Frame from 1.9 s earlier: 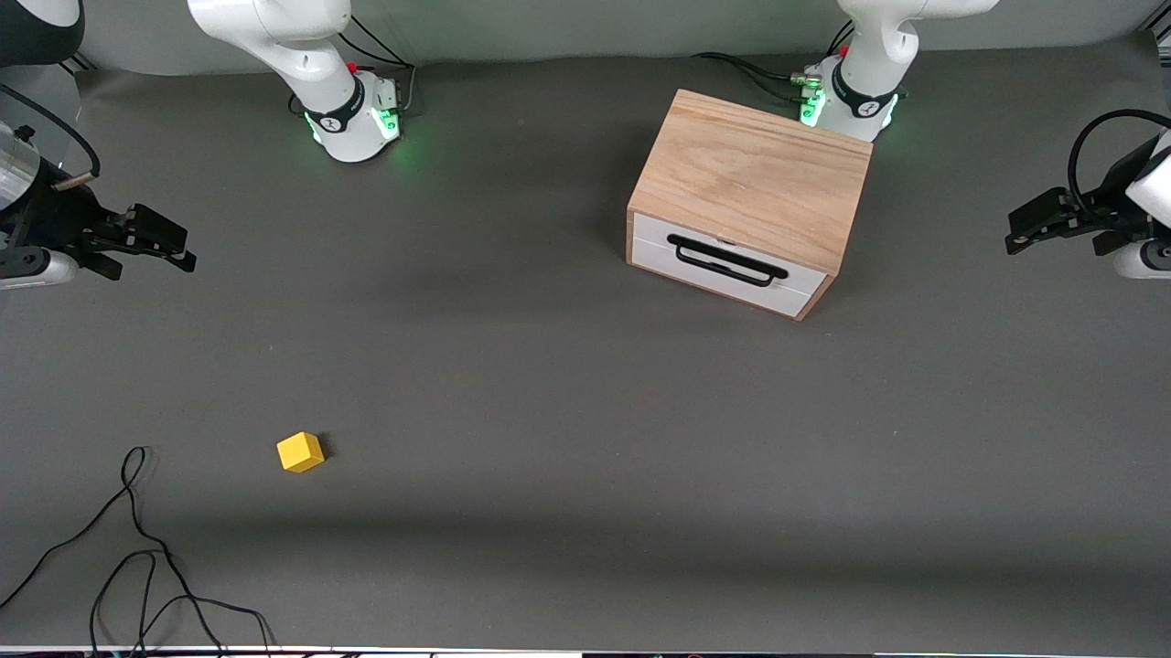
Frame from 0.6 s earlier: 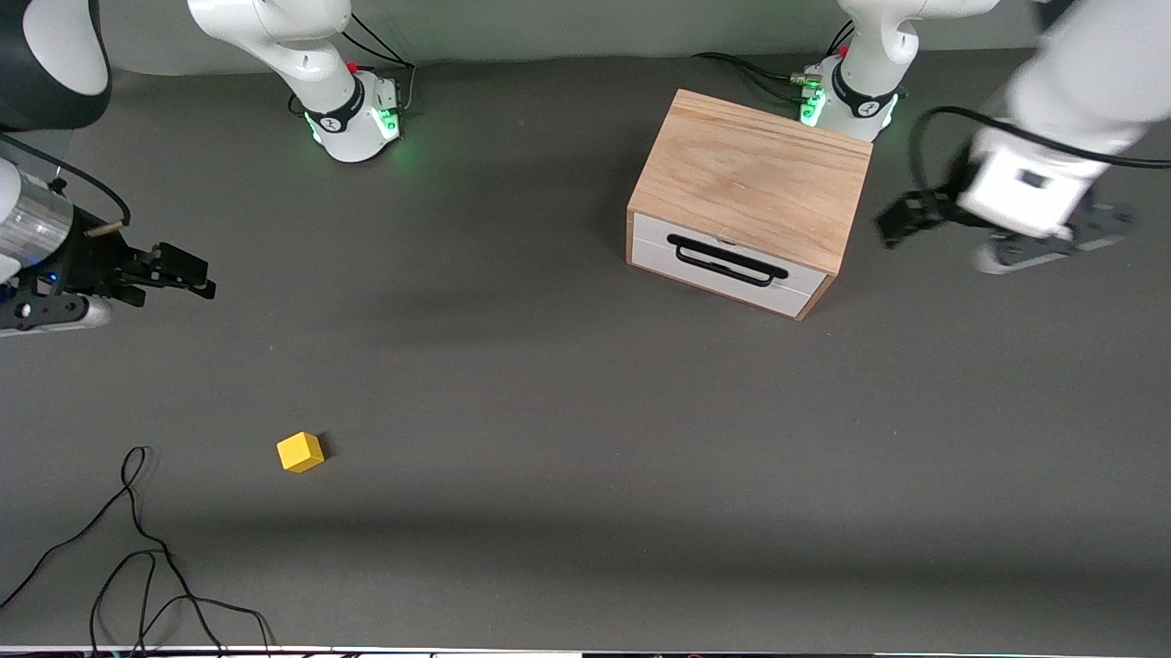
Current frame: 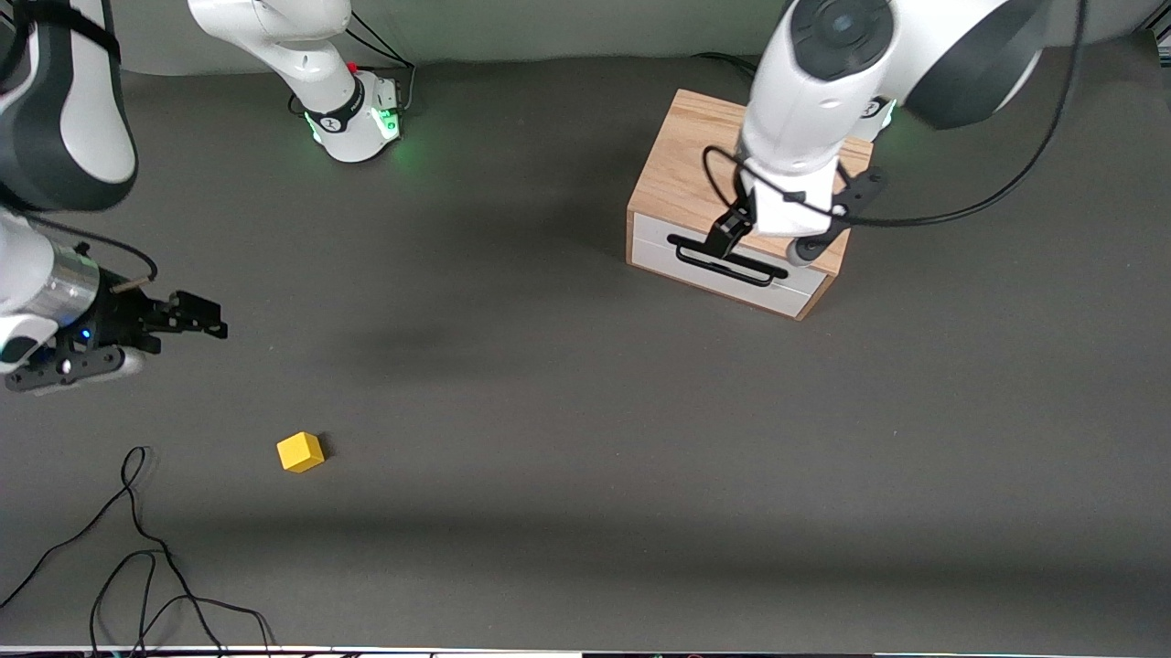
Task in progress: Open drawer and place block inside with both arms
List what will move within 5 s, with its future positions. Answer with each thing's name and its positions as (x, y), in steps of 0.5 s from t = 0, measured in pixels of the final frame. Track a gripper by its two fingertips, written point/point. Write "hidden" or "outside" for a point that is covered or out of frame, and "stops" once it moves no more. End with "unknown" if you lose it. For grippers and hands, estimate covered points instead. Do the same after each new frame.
yellow block: (300, 451) (300, 451) (300, 451) (300, 451) (300, 451) (297, 454) (295, 458) (288, 464) (280, 466) (258, 461) (260, 439)
white-fronted drawer with black handle: (736, 239) (736, 239) (736, 239) (736, 239) (736, 239) (736, 239) (734, 243) (728, 257) (721, 274) (714, 290) (710, 301)
robot's left gripper: (725, 248)/(770, 201) (712, 267)/(744, 213) (705, 295)/(734, 246) (704, 312)/(730, 265) (701, 311)/(726, 265) (698, 315)/(722, 269) (697, 325)/(719, 279) (692, 340)/(713, 292) (686, 363)/(706, 315) (674, 384)/(695, 336) (668, 397)/(689, 349)
robot's right gripper: (161, 348)/(223, 334) (185, 403)/(243, 386) (232, 447)/(283, 429) (255, 455)/(304, 439) (267, 458)/(313, 442) (277, 458)/(317, 445) (283, 461)/(310, 452) (276, 468)/(304, 459) (267, 472)/(296, 463) (256, 463)/(287, 455) (237, 438)/(272, 435)

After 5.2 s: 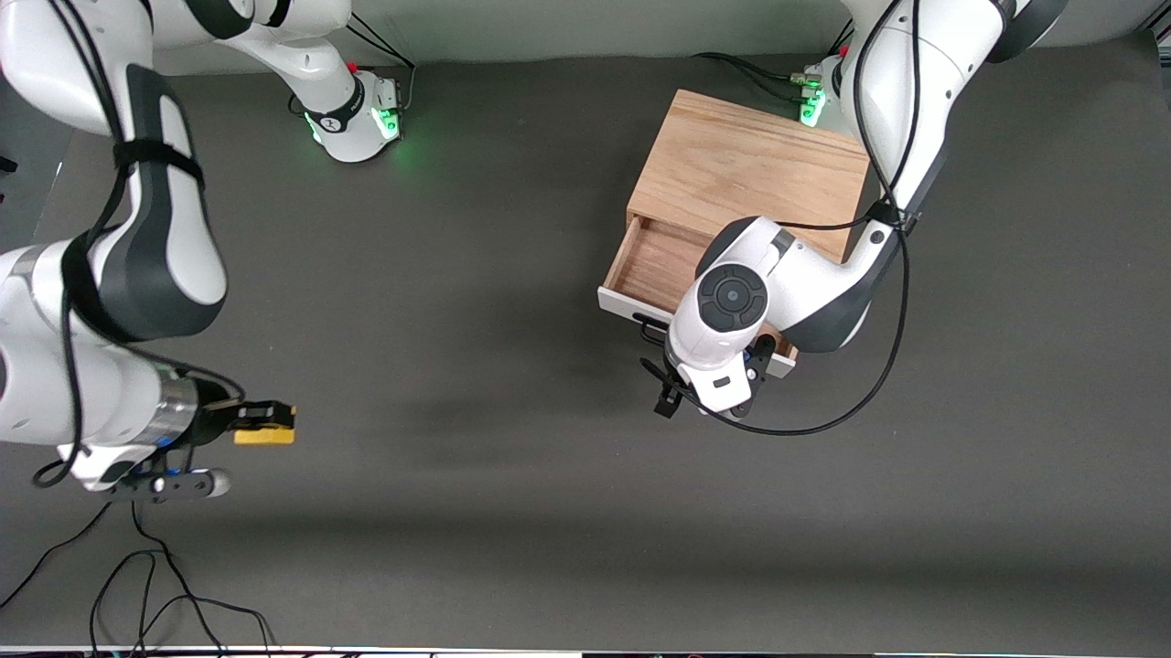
yellow block: (265, 430) (296, 393) (355, 356) (489, 302) (611, 258) (644, 258) (655, 266) (667, 272) (673, 276) stops
robot's left gripper: (666, 402)/(687, 354) (681, 438)/(700, 385) (836, 419)/(865, 362) (989, 351)/(1038, 308) (1035, 279)/(1101, 256) (1026, 253)/(1102, 243) (1020, 254)/(1099, 250) (1008, 261)/(1089, 263) stops
robot's right gripper: (254, 424)/(289, 423) (284, 382)/(320, 384) (347, 347)/(384, 355) (495, 275)/(533, 286) (605, 261)/(640, 268) (625, 263)/(658, 271) (634, 268)/(666, 276) (651, 273)/(681, 281) (657, 276)/(687, 285) (658, 283)/(687, 291) (650, 278)/(696, 292)

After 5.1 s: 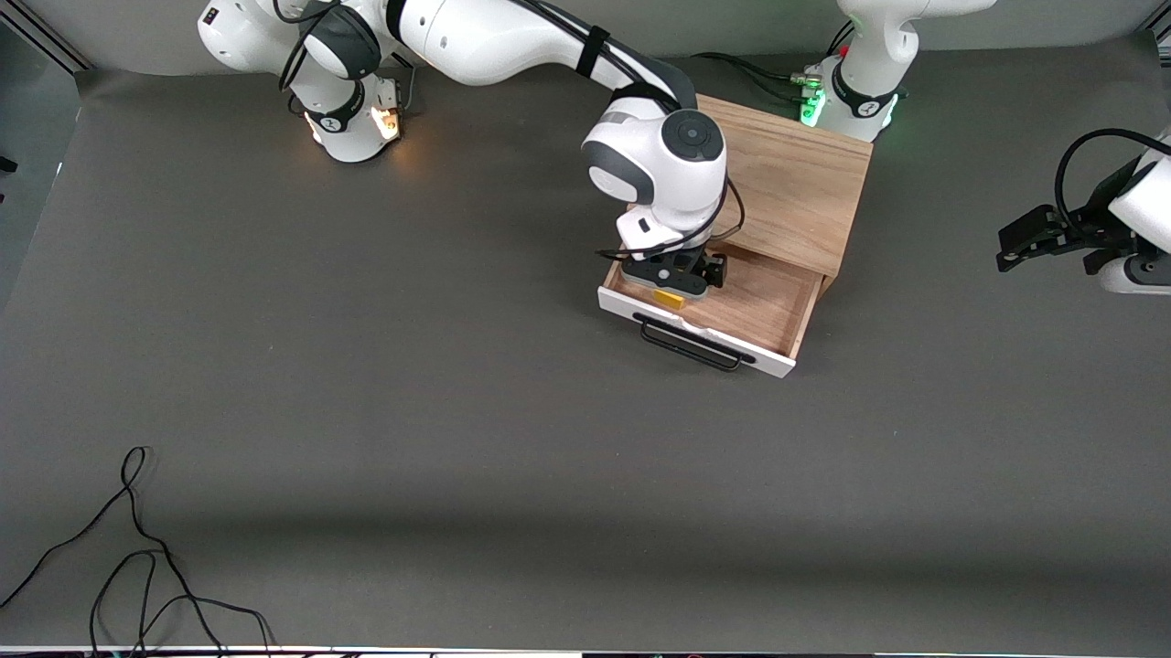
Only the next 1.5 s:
robot's right gripper: (650, 276)/(700, 291) (629, 269)/(684, 287) (507, 320)/(570, 336) (259, 363)/(322, 376)

